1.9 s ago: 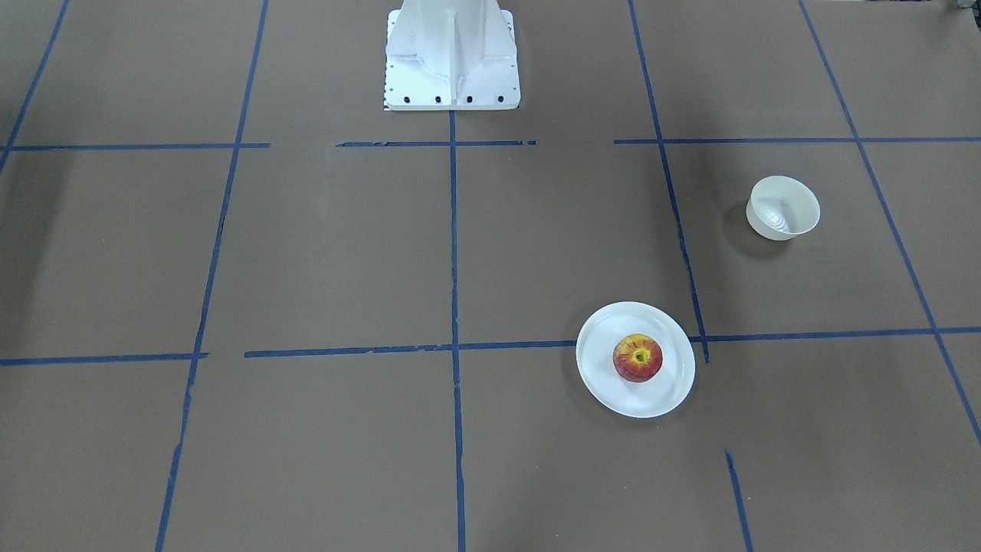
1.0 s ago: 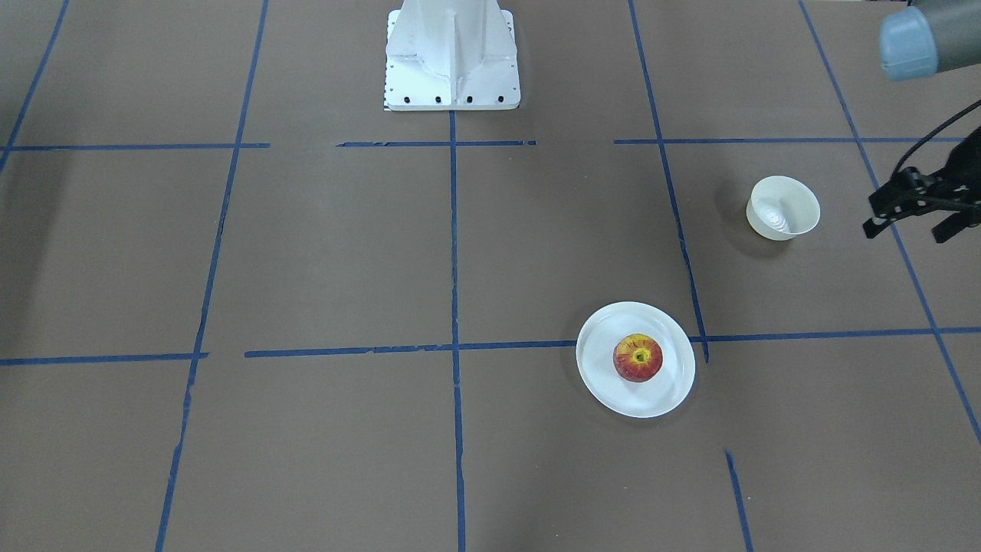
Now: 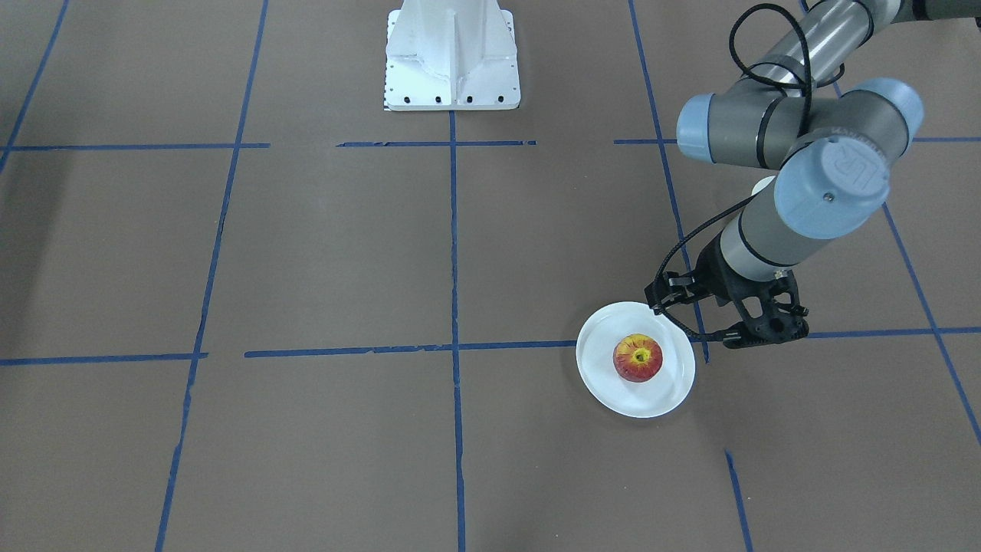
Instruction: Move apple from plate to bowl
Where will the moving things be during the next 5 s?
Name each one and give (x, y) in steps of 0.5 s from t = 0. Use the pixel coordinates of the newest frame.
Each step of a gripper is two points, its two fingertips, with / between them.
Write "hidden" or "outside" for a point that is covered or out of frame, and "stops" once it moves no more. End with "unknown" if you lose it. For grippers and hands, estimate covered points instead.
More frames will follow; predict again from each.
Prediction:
red-yellow apple: (638, 357) (638, 357) (638, 357) (638, 357) (638, 358) (647, 356) (701, 301) (747, 250) (782, 203) (795, 187) (791, 194)
black robot gripper: (656, 305)/(720, 311) (622, 342)/(681, 351) (616, 350)/(673, 358) (613, 356)/(668, 363) (611, 361)/(665, 367) (619, 357)/(674, 362) (673, 300)/(730, 302) (720, 248)/(775, 248) (757, 202)/(809, 199) (771, 187)/(820, 182) (768, 194)/(815, 189)

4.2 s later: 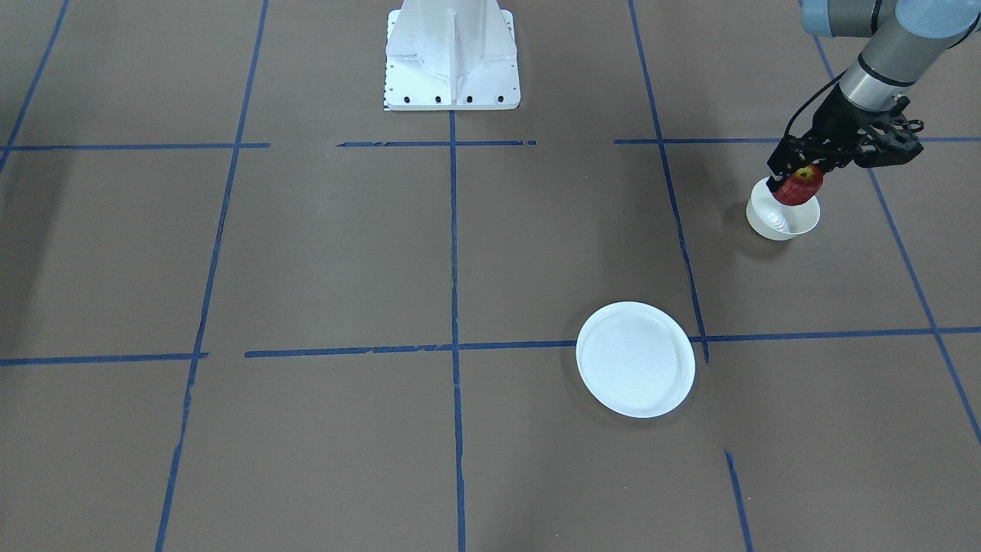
red-yellow apple: (797, 182) (793, 190) (789, 197) (786, 204) (785, 209) stops
black robot gripper: (773, 182)/(823, 178) (770, 190)/(818, 185) (767, 197)/(813, 191) (764, 202)/(809, 196) (760, 199)/(807, 194) (761, 197)/(810, 193) (801, 208)/(863, 210) (859, 219)/(919, 226) (975, 230)/(979, 236) outside outside

